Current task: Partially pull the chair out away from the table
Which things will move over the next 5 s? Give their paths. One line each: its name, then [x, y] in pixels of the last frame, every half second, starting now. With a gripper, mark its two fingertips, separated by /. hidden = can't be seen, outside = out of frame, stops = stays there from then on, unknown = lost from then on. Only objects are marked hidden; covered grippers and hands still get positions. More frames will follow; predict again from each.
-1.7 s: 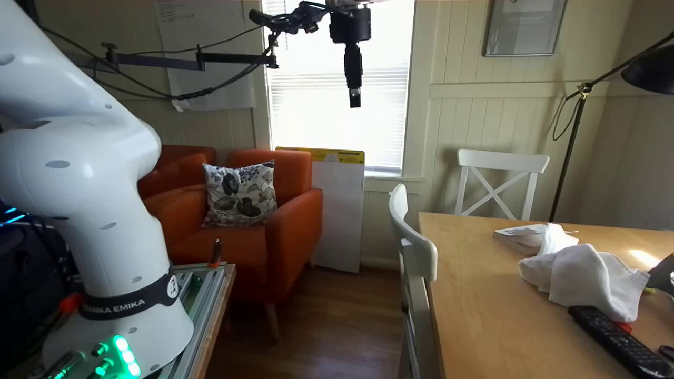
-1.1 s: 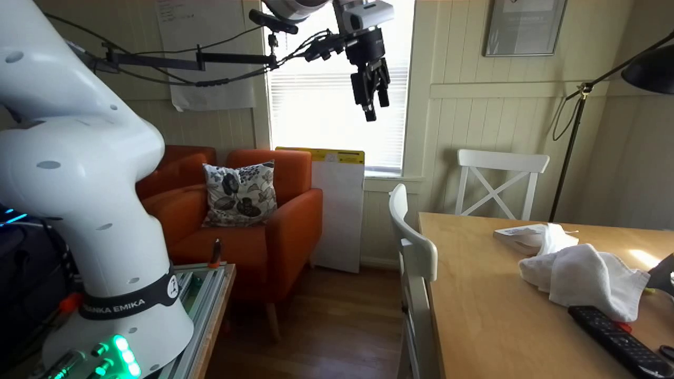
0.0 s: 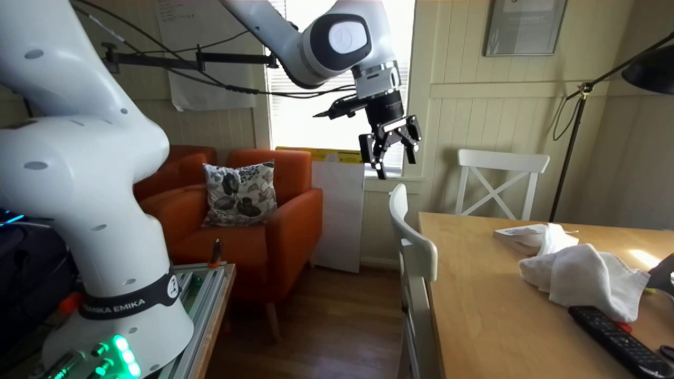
gripper: [385, 178]/[413, 163] [381, 188]/[411, 175] [365, 208]/[400, 201] [372, 216]/[405, 208] [385, 223]/[417, 215] [376, 224]/[407, 216] [375, 221]/[406, 210] [371, 218]/[399, 203] [377, 217]/[400, 205] [383, 218]/[395, 211] [392, 214]/[395, 212]

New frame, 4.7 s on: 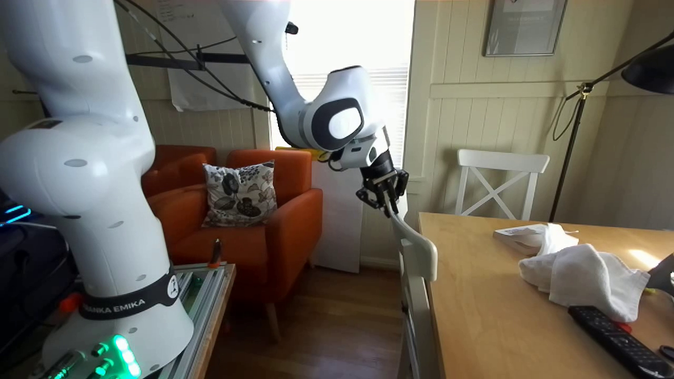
white wooden chair with grey cushion: [425, 295] [425, 295] [425, 295] [425, 295] [425, 295] [424, 295] [414, 296] [402, 297] [391, 298] [384, 299] [377, 299]
gripper: [388, 215]/[395, 212] [388, 217]/[396, 213] [382, 223]/[404, 211] [386, 225]/[405, 214] [390, 230]/[408, 220] [395, 231]/[405, 225] [381, 229]/[391, 224] [360, 224]/[371, 220] [350, 223]/[361, 221] [336, 225]/[346, 222] [330, 223]/[340, 221]

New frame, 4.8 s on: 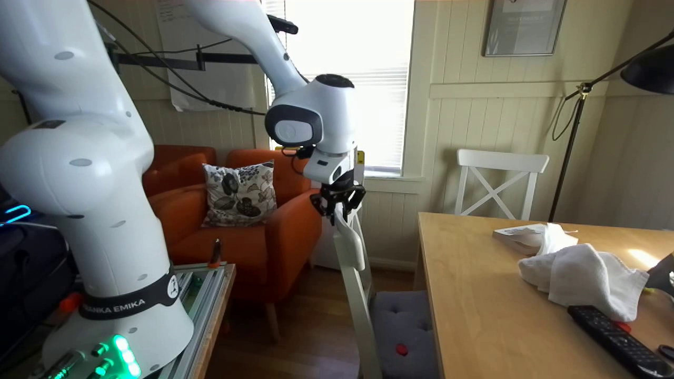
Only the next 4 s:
white wooden chair with grey cushion: [379, 299] [374, 299] [370, 299] [367, 299] [365, 299] stops
gripper: [333, 223]/[344, 221] [326, 222]/[336, 220] [319, 222]/[330, 220] [316, 221]/[326, 220] [313, 221]/[324, 220] [283, 200]/[304, 200] [246, 176]/[277, 177] [278, 165]/[309, 158] [324, 161]/[353, 147]

